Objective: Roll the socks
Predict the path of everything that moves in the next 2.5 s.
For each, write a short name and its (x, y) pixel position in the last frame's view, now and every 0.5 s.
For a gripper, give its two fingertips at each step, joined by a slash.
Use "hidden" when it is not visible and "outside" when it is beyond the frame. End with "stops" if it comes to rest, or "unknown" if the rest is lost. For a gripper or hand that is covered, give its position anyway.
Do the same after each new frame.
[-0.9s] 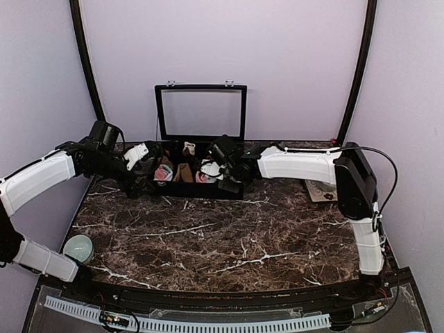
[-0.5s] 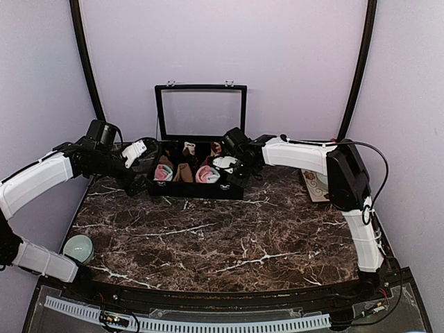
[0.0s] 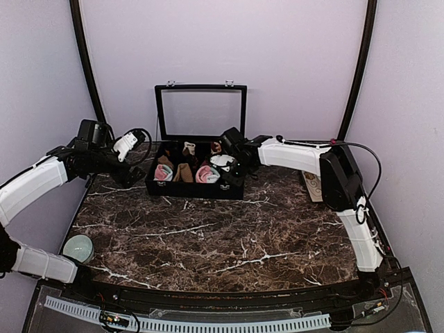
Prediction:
left gripper: (146, 173)/(141, 180) (137, 166)/(133, 172) (136, 174)/(132, 182) (136, 190)/(131, 201) (131, 189)/(128, 203) (130, 185)/(126, 199)
right gripper: (224, 178)/(237, 185) (240, 147)/(250, 156) (294, 159)/(295, 172) (341, 186)/(336, 201) (341, 183)/(338, 198) (337, 178)/(336, 194)

